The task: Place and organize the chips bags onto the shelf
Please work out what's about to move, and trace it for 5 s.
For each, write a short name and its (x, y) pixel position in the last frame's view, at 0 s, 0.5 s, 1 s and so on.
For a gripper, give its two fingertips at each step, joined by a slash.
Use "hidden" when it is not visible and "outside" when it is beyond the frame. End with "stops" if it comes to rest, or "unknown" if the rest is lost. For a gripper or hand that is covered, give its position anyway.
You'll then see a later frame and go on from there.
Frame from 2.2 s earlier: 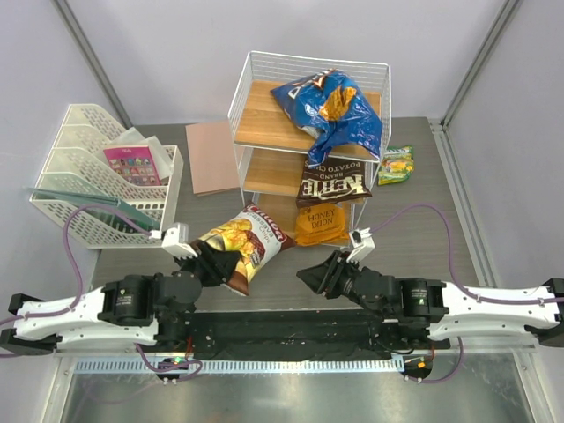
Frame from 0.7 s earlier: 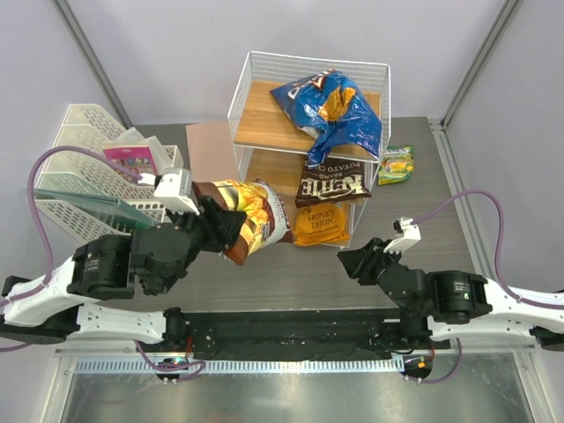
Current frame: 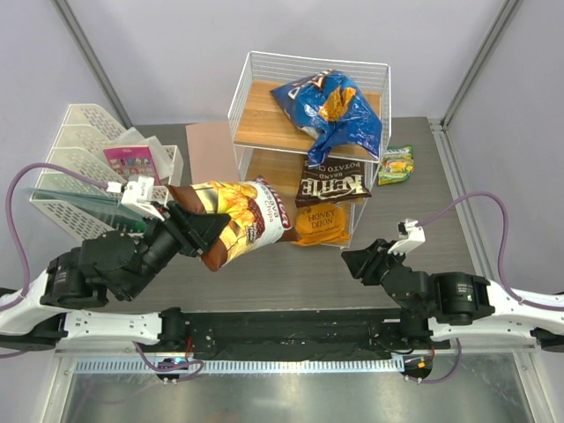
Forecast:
yellow and brown chips bag: (234, 219) (247, 216) (240, 197) (251, 188) (267, 185) (275, 180) (271, 165) (272, 160) (271, 164) (270, 169) (268, 175)
dark brown Kettle chips bag: (333, 169) (333, 169) (333, 169) (333, 169) (334, 168) (334, 166) (330, 159) (332, 150) hidden hidden hidden
robot's left gripper: (219, 214)/(231, 215) (230, 212)/(243, 214) (225, 194)/(240, 195) (235, 189)/(251, 190) (260, 191)/(276, 189) (264, 197)/(278, 192) (256, 180)/(269, 174) (264, 169)/(276, 165) (255, 177)/(270, 170) (246, 189)/(274, 178) (242, 192)/(271, 183)

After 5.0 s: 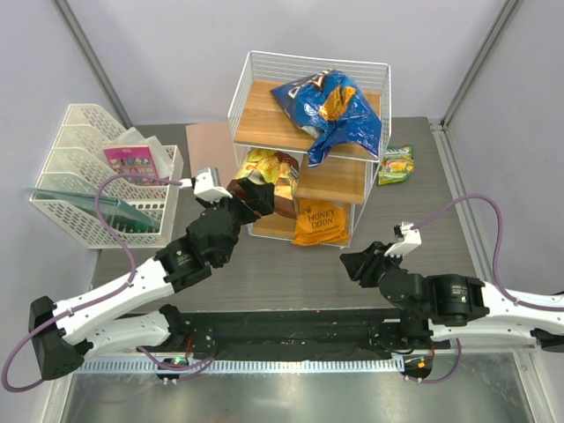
blue Doritos bag: (331, 112) (331, 112) (331, 112) (331, 112) (335, 110) (345, 107) (346, 112) stops
robot's left gripper: (242, 192)/(270, 183) (233, 200)/(262, 192) (233, 211)/(260, 207) (219, 228)/(245, 228) (216, 232)/(244, 234) (219, 234)/(249, 237) (212, 236)/(242, 238) (207, 243)/(238, 244) (211, 239)/(243, 240) (203, 241)/(235, 231) (180, 237)/(213, 222)
robot's right gripper: (341, 256)/(348, 256) (341, 255)/(349, 256) (343, 248)/(361, 249) (380, 218)/(401, 223) (380, 147)/(407, 159) (440, 110)/(466, 130) (442, 130)/(468, 147) (440, 74)/(465, 93) (426, 106)/(448, 117) (414, 121)/(433, 133) (402, 141)/(422, 156)

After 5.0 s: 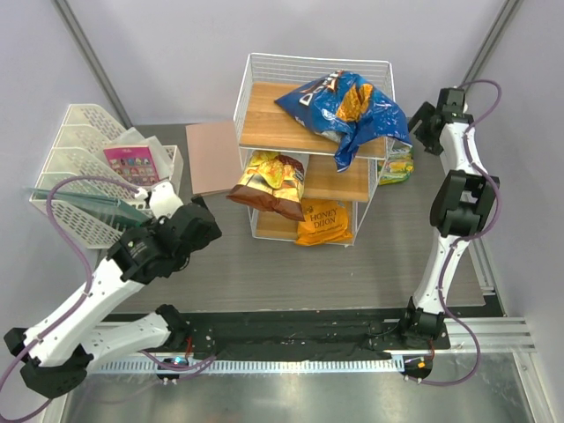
small green and yellow Fox's bag: (396, 165) (396, 165) (395, 163) (393, 181) (390, 203) (383, 232) (364, 255) (353, 277) (340, 289) (326, 275) (321, 290)
robot's left gripper: (179, 238)/(212, 223) (181, 239)/(214, 224) (184, 242)/(216, 227) (183, 244)/(214, 229) (198, 236)/(230, 224) (208, 234)/(240, 223) (216, 238)/(248, 229) (222, 246)/(251, 236) (247, 265)/(272, 254) (255, 288)/(277, 276) (262, 296)/(284, 282)
robot's right gripper: (405, 134)/(424, 149) (398, 162)/(416, 178) (392, 159)/(405, 173) (394, 170)/(395, 170) (407, 206)/(407, 206) (402, 226)/(403, 226) (376, 249)/(377, 249) (363, 258)/(364, 259) (353, 285)/(354, 286) (337, 270)/(337, 270) (326, 286)/(335, 297)

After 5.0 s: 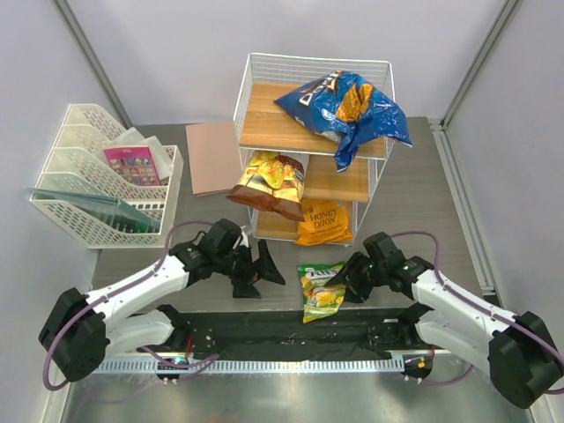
small green and yellow Fox's bag: (322, 290) (311, 285) (309, 272) (302, 263) (294, 263) (291, 267) (292, 265) (288, 262) (276, 257) (275, 242) (277, 239)
robot's left gripper: (262, 295)/(284, 282) (263, 302)/(286, 287) (265, 301)/(287, 284) (266, 303)/(286, 283) (267, 291)/(285, 271) (268, 292)/(287, 272) (273, 285)/(283, 274) (280, 274)/(280, 274) (260, 267)/(260, 267) (261, 249)/(262, 249) (263, 246)/(263, 246)
robot's right gripper: (326, 285)/(335, 297) (318, 286)/(318, 286) (311, 277)/(311, 277) (305, 264)/(305, 264) (294, 269)/(294, 269) (289, 275)/(289, 275) (289, 275)/(289, 275) (291, 274)/(293, 281) (323, 260)/(324, 271) (333, 252)/(335, 263) (331, 187)/(334, 197)

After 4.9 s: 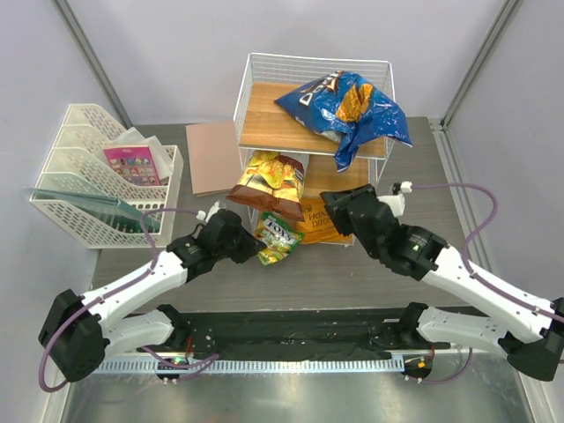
yellow and brown chips bag: (271, 182) (271, 182) (271, 182) (271, 181) (272, 179) (272, 175) (272, 170) (272, 165) (273, 161) stops
small green and yellow Fox's bag: (277, 239) (278, 239) (281, 240) (283, 234) (285, 225) (283, 219) (287, 213) (290, 206) (292, 201) stops
white wire shelf with wooden tiers: (313, 149) (313, 149) (313, 149) (313, 149) (313, 148) (315, 145) (317, 142) (318, 140) stops
robot's left gripper: (263, 246)/(264, 245) (265, 246)/(266, 246) (267, 246)/(267, 246) (267, 243)/(267, 242) (270, 228)/(270, 228) (273, 216)/(274, 216) (275, 208)/(282, 199) (276, 208)/(287, 192) (278, 209)/(288, 194) (268, 203)/(283, 185) (247, 220)/(266, 203)
robot's right gripper: (324, 194)/(328, 205) (373, 216)/(378, 225) (402, 192)/(407, 201) (453, 191)/(456, 200) (436, 168)/(442, 178) (422, 165)/(428, 175) (417, 170)/(423, 180) (411, 178)/(417, 188) (409, 180)/(415, 190) (404, 185)/(410, 195) (396, 172)/(403, 185)

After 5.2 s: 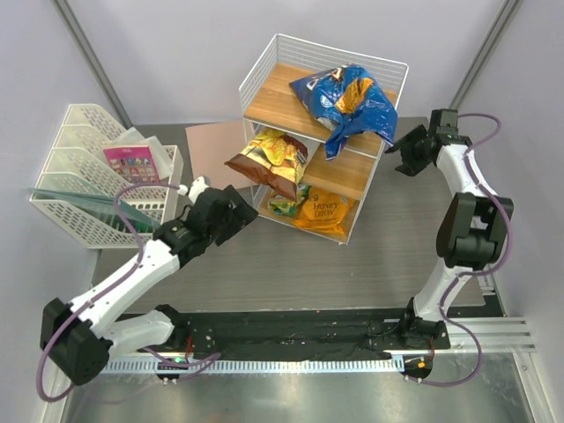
dark brown Kettle chips bag: hidden hidden hidden hidden (411, 140) (410, 168) (409, 205) (408, 243) (404, 251) (401, 249) (398, 248)
robot's left gripper: (233, 228)/(255, 211) (211, 241)/(235, 225) (209, 245)/(231, 228) (204, 245)/(225, 227) (208, 242)/(230, 225) (233, 236)/(257, 220) (245, 249)/(267, 233) (262, 265)/(279, 248) (292, 274)/(307, 257) (302, 280)/(317, 262) (308, 285)/(324, 268)
robot's right gripper: (387, 153)/(397, 168) (371, 132)/(380, 146) (351, 146)/(361, 159) (351, 153)/(351, 153) (398, 153)/(398, 153) (410, 193)/(410, 193) (414, 233)/(414, 233) (405, 270)/(405, 270) (400, 267)/(400, 267) (401, 269)/(401, 269) (404, 246)/(398, 265)

